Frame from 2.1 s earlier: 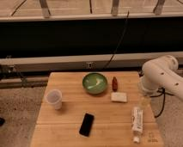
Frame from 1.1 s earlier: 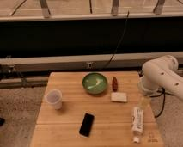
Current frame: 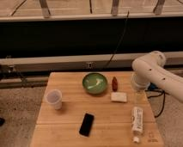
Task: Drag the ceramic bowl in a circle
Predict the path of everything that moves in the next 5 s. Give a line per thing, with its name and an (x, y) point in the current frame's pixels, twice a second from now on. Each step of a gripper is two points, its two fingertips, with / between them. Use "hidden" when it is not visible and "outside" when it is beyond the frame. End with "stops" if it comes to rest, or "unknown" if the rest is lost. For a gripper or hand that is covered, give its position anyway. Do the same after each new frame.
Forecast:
robot's right gripper: (136, 101)/(129, 82) (132, 98)/(123, 80) (128, 97)/(118, 79) (126, 96)/(115, 80) (122, 95)/(111, 81) (119, 96)/(107, 82) (117, 97)/(105, 84) (116, 98)/(104, 85) (115, 98)/(103, 86) (114, 99)/(102, 87) (113, 100)/(101, 88)

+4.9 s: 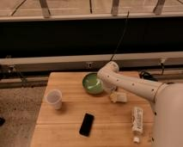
green ceramic bowl: (95, 84) (95, 84) (95, 84) (96, 84) (96, 84) (98, 86) (100, 88) (100, 88) (100, 88) (100, 88) (98, 88)
robot's right gripper: (113, 99)/(101, 87) (113, 100)/(101, 88) (113, 100)/(101, 89) (113, 101)/(101, 89) (111, 100)/(102, 91) (107, 96)/(105, 95) stops

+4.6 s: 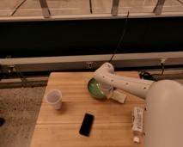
green ceramic bowl: (100, 88) (97, 88) (94, 89) (90, 89) (84, 89) (81, 91) (79, 92) (77, 94) (75, 95) stops
robot's right gripper: (106, 96)/(105, 95) (106, 96)/(105, 95) (101, 96)/(100, 95) (99, 95)/(98, 95) (94, 94)/(93, 93) (90, 97)/(89, 96) (87, 97)/(86, 97) (87, 98)/(86, 97) (86, 98)/(85, 98) stops

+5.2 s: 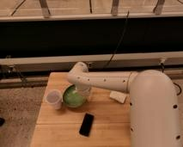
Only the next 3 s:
green ceramic bowl: (75, 96) (75, 96) (77, 96) (78, 96) (79, 96) (80, 95) (81, 95)
robot's right gripper: (87, 99)/(86, 99) (87, 99)/(85, 99) (88, 99)/(87, 99) (90, 99)/(88, 98) (91, 98)/(90, 98) (93, 99)/(91, 99) (93, 98)/(91, 98)

